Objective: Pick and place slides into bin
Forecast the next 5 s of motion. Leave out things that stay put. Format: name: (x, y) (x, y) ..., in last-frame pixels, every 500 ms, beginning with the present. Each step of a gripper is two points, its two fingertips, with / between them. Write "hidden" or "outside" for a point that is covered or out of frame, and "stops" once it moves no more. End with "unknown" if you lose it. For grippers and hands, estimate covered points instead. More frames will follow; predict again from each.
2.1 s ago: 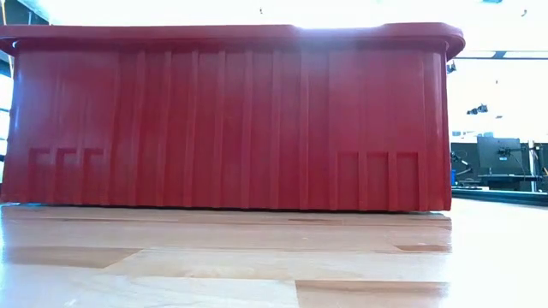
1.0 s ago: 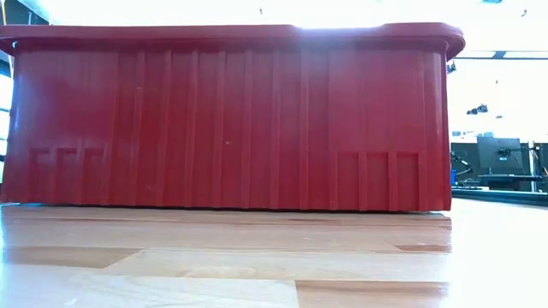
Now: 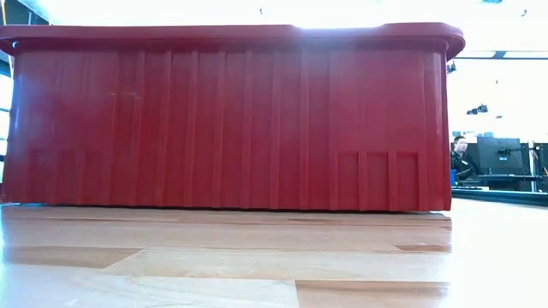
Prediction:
teal slide sandal: hidden hidden hidden hidden hidden (218, 1) (141, 36) hidden hidden hidden hidden
left gripper: outside outside outside outside outside outside (154, 36)/(169, 36) (163, 111)/(173, 111) (173, 124)/(184, 124) (182, 138)/(195, 138) (185, 145)/(205, 145)

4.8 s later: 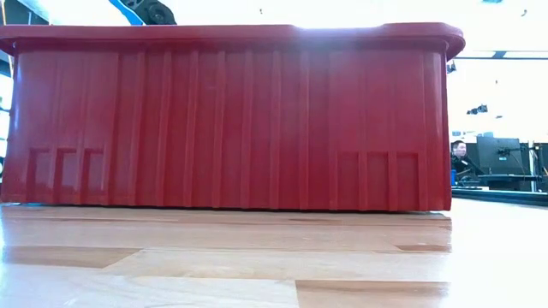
left gripper: (188, 145)/(201, 145) (179, 144)/(212, 144) (173, 133)/(214, 133) (169, 113)/(212, 113) (171, 80)/(216, 80) (198, 44)/(236, 44) (231, 20)/(259, 20) outside outside outside outside

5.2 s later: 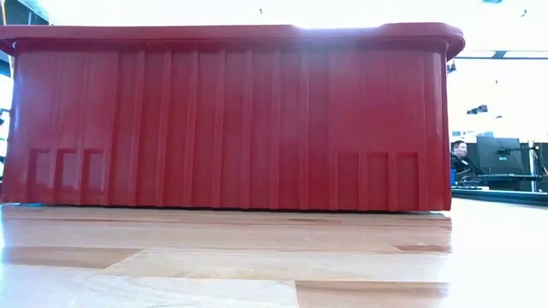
left gripper: outside outside outside outside outside (135, 8)/(124, 13) (121, 28)/(110, 32) (120, 34)/(109, 37) stops
right gripper: outside outside outside outside outside outside (458, 1)/(463, 0) (445, 17)/(449, 16) (438, 30)/(441, 27) stops

